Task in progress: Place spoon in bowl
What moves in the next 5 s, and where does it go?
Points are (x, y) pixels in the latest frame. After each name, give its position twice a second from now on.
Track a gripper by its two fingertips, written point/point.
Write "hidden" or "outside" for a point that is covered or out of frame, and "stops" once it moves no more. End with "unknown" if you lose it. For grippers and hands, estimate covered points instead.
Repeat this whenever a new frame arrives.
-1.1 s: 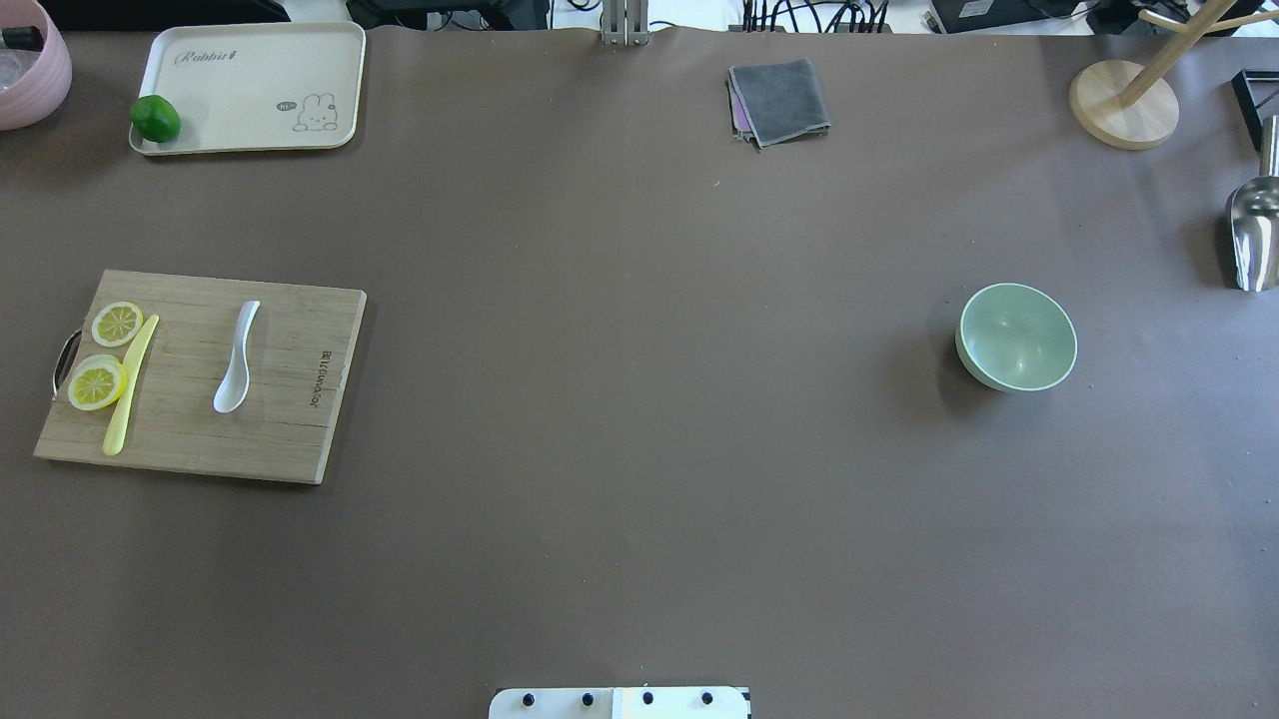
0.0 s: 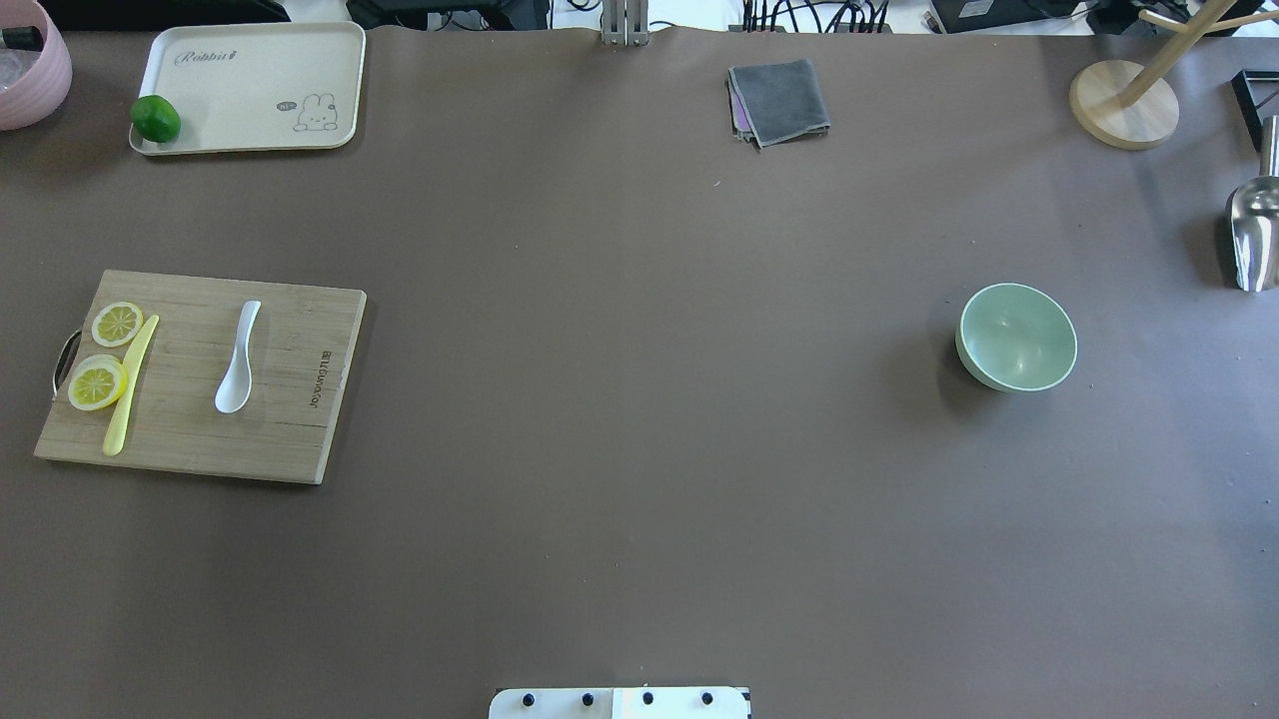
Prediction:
white ceramic spoon: (236, 362) (236, 362) (236, 362) (236, 362) (236, 362) (236, 362) (236, 362) (236, 362) (236, 362) (298, 352) (486, 374)
light green bowl: (1015, 337) (1015, 337) (1015, 337) (997, 334) (974, 329) (951, 324) (859, 320) (711, 362) (657, 387) (626, 415) (624, 411)
robot's left gripper: outside outside outside/(33, 244) (71, 249)/(148, 260) (96, 247)/(172, 256) (141, 280)/(214, 285) (180, 314)/(243, 317) (204, 333)/(257, 335) (236, 338)/(266, 339) (318, 311)/(323, 311) (496, 339)/(502, 338)
robot's right gripper: outside outside (1164, 293)/(1230, 280) (1064, 311)/(1124, 302) (1036, 328)/(1085, 323) (1017, 330)/(1020, 330) (857, 337)/(860, 337) (748, 381)/(751, 382) (689, 412)/(693, 413) (676, 414)/(689, 417) (740, 358)/(802, 373)

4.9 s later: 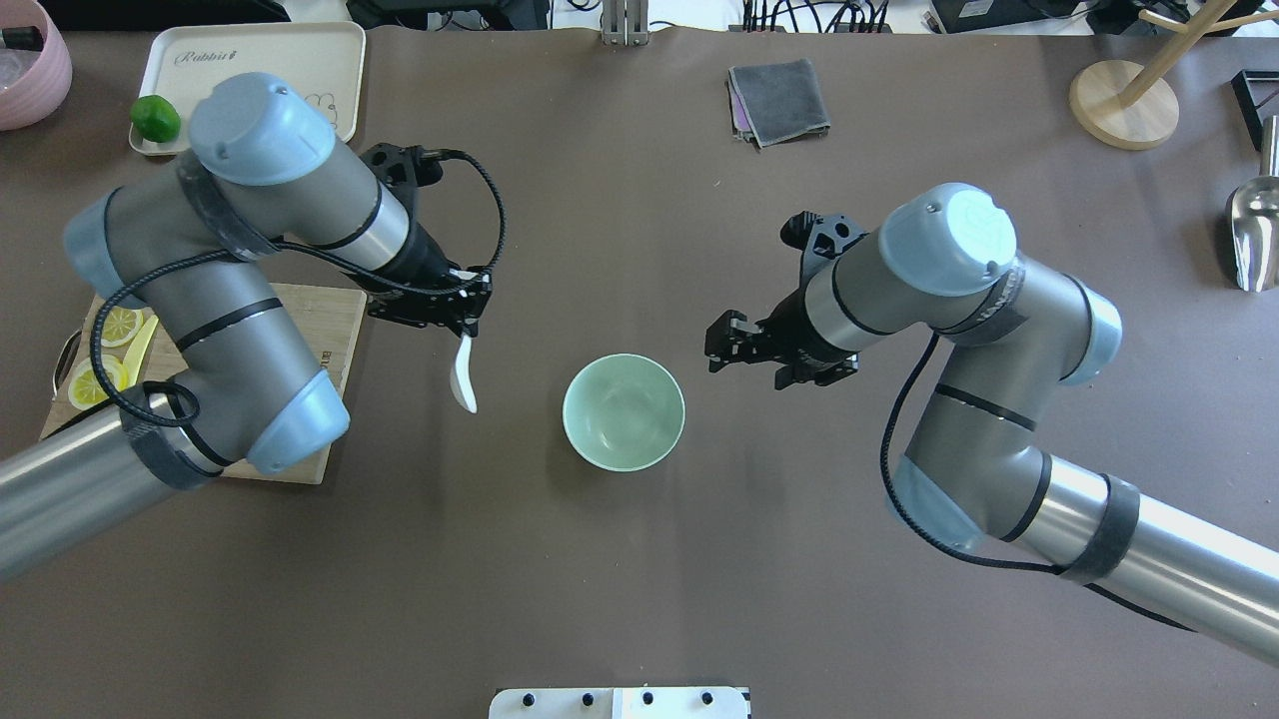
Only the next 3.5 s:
white ceramic spoon: (464, 369) (588, 397) (608, 398) (617, 396) stops
robot's left gripper: (465, 331)/(471, 330) (601, 354)/(608, 352) (493, 344)/(555, 336) (212, 265)/(288, 279) outside outside outside outside
robot's right gripper: (718, 368)/(774, 382) (832, 333)/(900, 346) (877, 313)/(945, 327) (1043, 280)/(1113, 285) (1271, 256)/outside outside stops

